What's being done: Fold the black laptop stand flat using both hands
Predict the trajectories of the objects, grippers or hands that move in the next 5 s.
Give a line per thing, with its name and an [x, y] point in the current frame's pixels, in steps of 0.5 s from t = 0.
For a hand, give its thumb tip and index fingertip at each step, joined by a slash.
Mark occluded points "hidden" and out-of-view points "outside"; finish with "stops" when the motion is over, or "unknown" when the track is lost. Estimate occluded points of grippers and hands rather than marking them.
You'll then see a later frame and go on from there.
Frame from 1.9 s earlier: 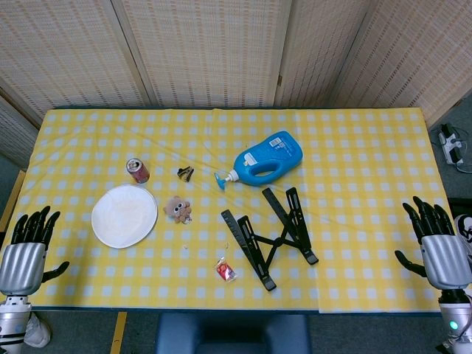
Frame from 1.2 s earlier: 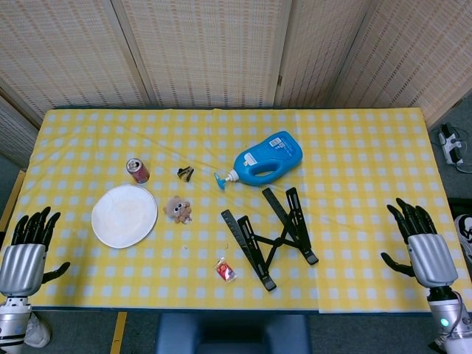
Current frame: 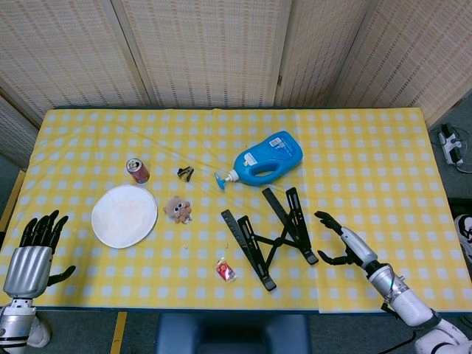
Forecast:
black folding laptop stand: [270, 237] [264, 242] [256, 253] [256, 253] [256, 253] [256, 253] [256, 253] [256, 253] [255, 252] [253, 245] [253, 246]
small red snack packet: [226, 271] [226, 271] [224, 271] [224, 271] [224, 271] [224, 271] [224, 271] [224, 271] [224, 271] [220, 271] [214, 268]
left robot hand: [74, 267]/[67, 217] [74, 267]/[68, 216] [77, 266]/[72, 216] [91, 265]/[88, 214] [128, 267]/[130, 215] [172, 276]/[182, 224] [205, 281]/[219, 230] [229, 281]/[240, 229] [235, 276]/[246, 222] [228, 266]/[244, 212] [224, 259]/[242, 205]
right robot hand: [318, 251]/[315, 214] [304, 256]/[293, 218] [296, 273]/[290, 232] [302, 249]/[299, 206] [287, 245]/[277, 201] [277, 243]/[266, 200] [275, 244]/[265, 202] [275, 246]/[265, 203] [276, 249]/[266, 203] [281, 258]/[269, 209] [287, 276]/[271, 224]

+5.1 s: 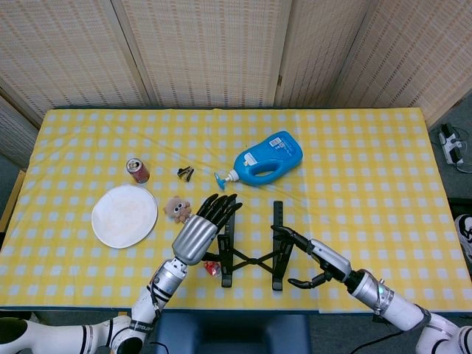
left robot hand: [223, 258]/[242, 204] [220, 269]/[236, 219] [214, 274]/[228, 225] [208, 273]/[221, 224] [207, 274]/[221, 226] [207, 279]/[220, 240] [212, 284]/[220, 264] [218, 277]/[221, 264] [216, 277]/[217, 265] [217, 278]/[218, 267] [216, 282]/[227, 254]
right robot hand: [288, 280]/[271, 227] [284, 292]/[265, 241] [281, 300]/[261, 252] [283, 302]/[260, 258] [287, 302]/[263, 259] [290, 298]/[267, 248] [289, 292]/[266, 238] [288, 290]/[265, 237] [288, 290]/[265, 238] [288, 290]/[265, 239] [286, 295]/[264, 242]

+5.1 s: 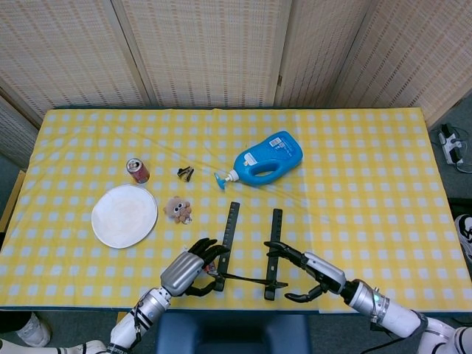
left robot hand: [215, 282]/[229, 250] [206, 280]/[222, 243] [201, 277]/[217, 239] [198, 260]/[212, 222] [199, 235]/[219, 199] [211, 236]/[237, 201] [216, 238]/[241, 202] [219, 237]/[243, 201] [222, 237]/[244, 200] [223, 239]/[245, 202] [227, 242]/[249, 204]
right robot hand: [285, 296]/[264, 243] [274, 291]/[257, 240] [271, 271]/[258, 220] [296, 236]/[299, 192] [305, 241]/[300, 207] [297, 248]/[289, 231] [286, 255]/[276, 237] [283, 258]/[273, 240] [284, 260]/[271, 242] [280, 261]/[266, 244] [269, 260]/[255, 244]

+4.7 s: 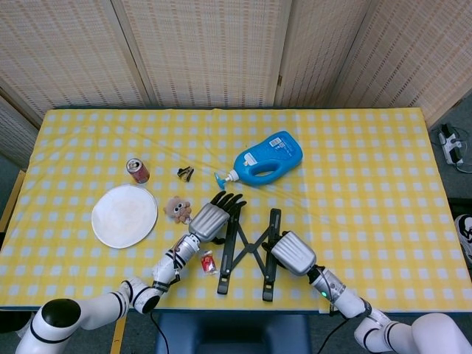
black folding laptop stand: [250, 251] [246, 251] [245, 252] [244, 252] [244, 252] [244, 252] [244, 250] [243, 245] stops
left robot hand: [224, 240]/[246, 203] [229, 243]/[250, 204] [220, 236]/[239, 195] [212, 231]/[228, 187] [207, 230]/[221, 186] [203, 229]/[216, 184] [202, 228]/[214, 184] [201, 227]/[213, 182] [189, 220]/[197, 174] [147, 212]/[144, 161] [101, 229]/[89, 179]
right robot hand: [277, 262]/[263, 245] [264, 260]/[249, 244] [269, 266]/[244, 245] [270, 269]/[237, 246] [259, 262]/[226, 246] [254, 259]/[224, 246] [251, 256]/[225, 243] [247, 250]/[225, 236] [256, 240]/[232, 218] [313, 228]/[295, 191] [362, 240]/[358, 195]

